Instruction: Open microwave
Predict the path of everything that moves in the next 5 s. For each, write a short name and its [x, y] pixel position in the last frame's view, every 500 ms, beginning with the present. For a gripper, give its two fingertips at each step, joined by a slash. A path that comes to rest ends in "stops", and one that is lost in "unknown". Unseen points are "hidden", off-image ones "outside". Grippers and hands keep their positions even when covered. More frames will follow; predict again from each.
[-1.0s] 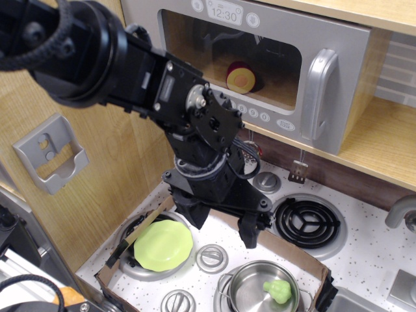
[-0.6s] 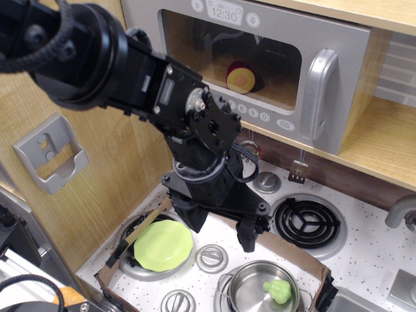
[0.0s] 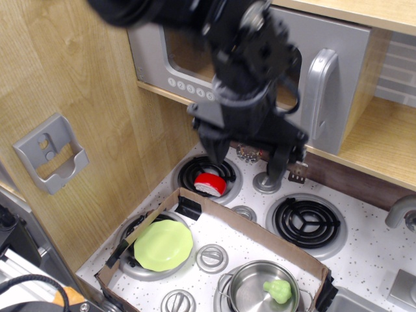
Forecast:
gray microwave door: [239, 64] [239, 64] [239, 64] [237, 66] [234, 69] [228, 74] [214, 84] [205, 88] [206, 88] [209, 87] [204, 90]
black robot gripper: [216, 164]/[274, 183] [256, 112]/[309, 132] [277, 95]/[328, 114] [284, 93]/[328, 109] [282, 100]/[315, 112] [274, 110]/[299, 119] [239, 132]/[266, 141] [222, 167]/[277, 172] [242, 184]/[320, 183] [338, 168]/[400, 168] [325, 155]/[381, 160]

